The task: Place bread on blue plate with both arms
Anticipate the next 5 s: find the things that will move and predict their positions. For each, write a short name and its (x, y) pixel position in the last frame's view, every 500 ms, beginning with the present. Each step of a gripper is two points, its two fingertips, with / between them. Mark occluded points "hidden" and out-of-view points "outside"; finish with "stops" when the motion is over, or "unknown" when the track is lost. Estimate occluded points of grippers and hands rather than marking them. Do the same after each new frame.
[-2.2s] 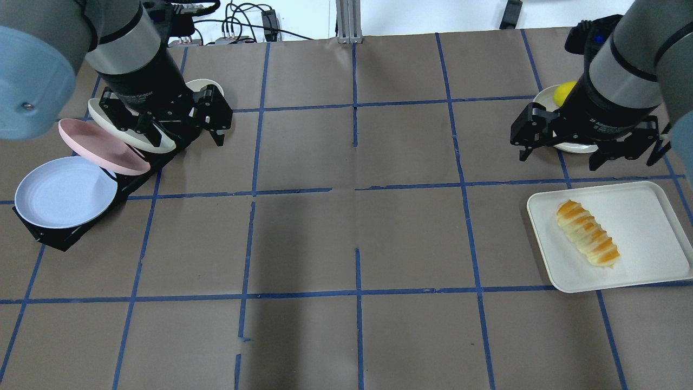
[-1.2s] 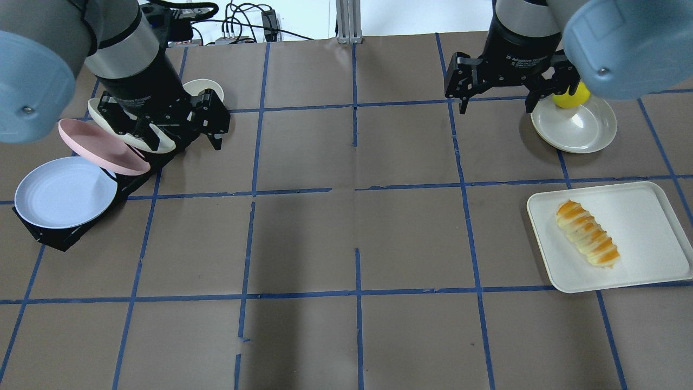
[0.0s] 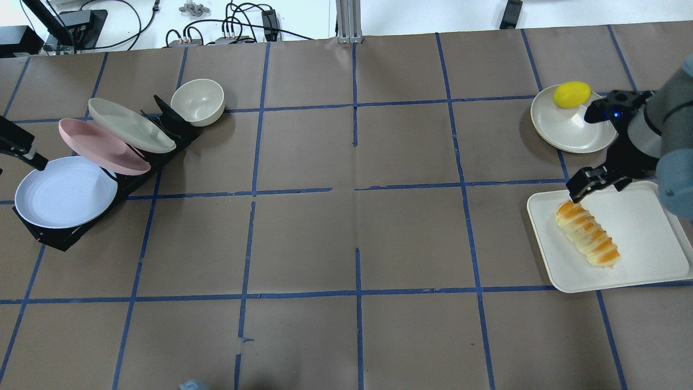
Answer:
blue plate: (66, 192) (66, 192) (67, 192) (68, 193) (69, 194) (66, 193) (43, 192) (46, 179) (133, 154) (266, 146) (334, 168)
golden bread roll: (587, 233) (587, 233) (587, 233) (587, 233) (587, 233) (590, 235) (601, 231) (628, 215) (628, 196) (586, 176) (547, 166)
robot's left gripper: (1, 176)/(43, 167) outside/(11, 167) (1, 169)/(23, 161) (27, 176)/(48, 170) (42, 180)/(52, 177) (44, 179)/(46, 178) (18, 176)/(19, 175) outside (85, 129)/(87, 129) (240, 122)/(243, 122) (309, 153)/(312, 153)
robot's right gripper: (573, 198)/(612, 188) (568, 228)/(605, 214) (565, 230)/(599, 214) (561, 230)/(593, 213) (561, 231)/(591, 215) (571, 230)/(580, 225) (576, 228)/(581, 226) (614, 204)/(620, 202) (621, 186)/(627, 185) (570, 156)/(577, 156) (526, 148)/(532, 149)

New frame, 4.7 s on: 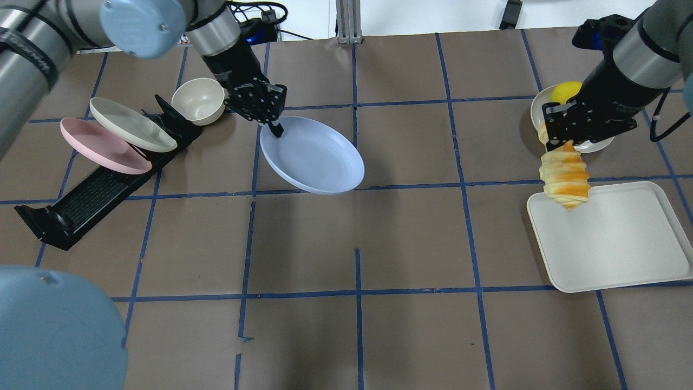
blue plate: (312, 155) (349, 176) (355, 183) (358, 187) stops
golden bread roll: (563, 167) (536, 165) (484, 174) (429, 185) (380, 188) (368, 194) stops
robot's left gripper: (279, 135)/(281, 135) (319, 158)/(321, 158) (324, 154)/(333, 155) (271, 133)/(305, 132) (186, 125)/(232, 132) (165, 122)/(217, 126) (177, 117)/(229, 118) stops
robot's right gripper: (548, 150)/(555, 151) (519, 149)/(525, 149) (483, 152)/(489, 153) (431, 165)/(437, 166) (378, 169)/(383, 170) (366, 176)/(372, 177) (353, 174)/(381, 180) (348, 146)/(387, 155) (402, 96)/(445, 91) (474, 89)/(522, 84) (502, 129)/(561, 128)

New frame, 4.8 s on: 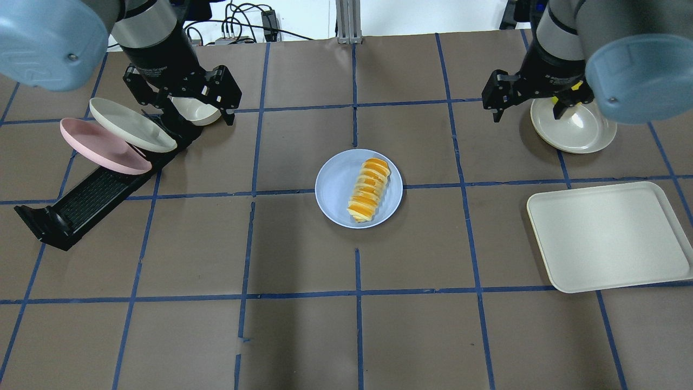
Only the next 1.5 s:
robot's right gripper: (498, 118)/(554, 116) (488, 140)/(550, 135) (491, 145)/(554, 139) (487, 136)/(548, 134)

